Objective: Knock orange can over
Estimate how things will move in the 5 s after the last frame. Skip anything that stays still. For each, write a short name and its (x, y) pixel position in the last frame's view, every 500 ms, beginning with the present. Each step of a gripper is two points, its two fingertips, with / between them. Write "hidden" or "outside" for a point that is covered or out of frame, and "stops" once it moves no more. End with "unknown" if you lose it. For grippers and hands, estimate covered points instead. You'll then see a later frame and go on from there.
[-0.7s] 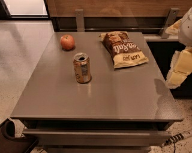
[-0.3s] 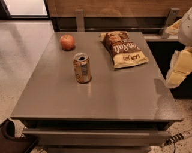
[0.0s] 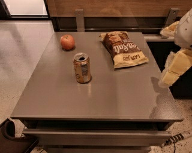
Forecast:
robot gripper: (162, 85)/(161, 32) (139, 87)/(143, 41) (118, 88)/(124, 45) (99, 88)/(107, 46) (93, 85)/(102, 45) (89, 80)/(100, 44) (85, 79)/(98, 46) (85, 82)/(97, 49) (82, 82)/(93, 53) (79, 78)/(87, 59) (78, 73)/(84, 62)

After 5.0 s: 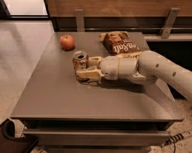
orange soda can: (81, 66) (80, 67) (80, 67) (79, 64) (80, 62) (82, 62) (83, 66) (83, 72) (83, 74) (83, 73) (84, 72)
robot gripper: (78, 73)/(84, 62) (77, 73)/(83, 62) (76, 74)/(82, 62) (76, 71)/(81, 59) (77, 69)/(81, 58) (79, 70)/(83, 59) (81, 75)/(84, 63) (83, 80)/(86, 68) (84, 82)/(86, 69) (84, 82)/(86, 69) (83, 87)/(87, 65)

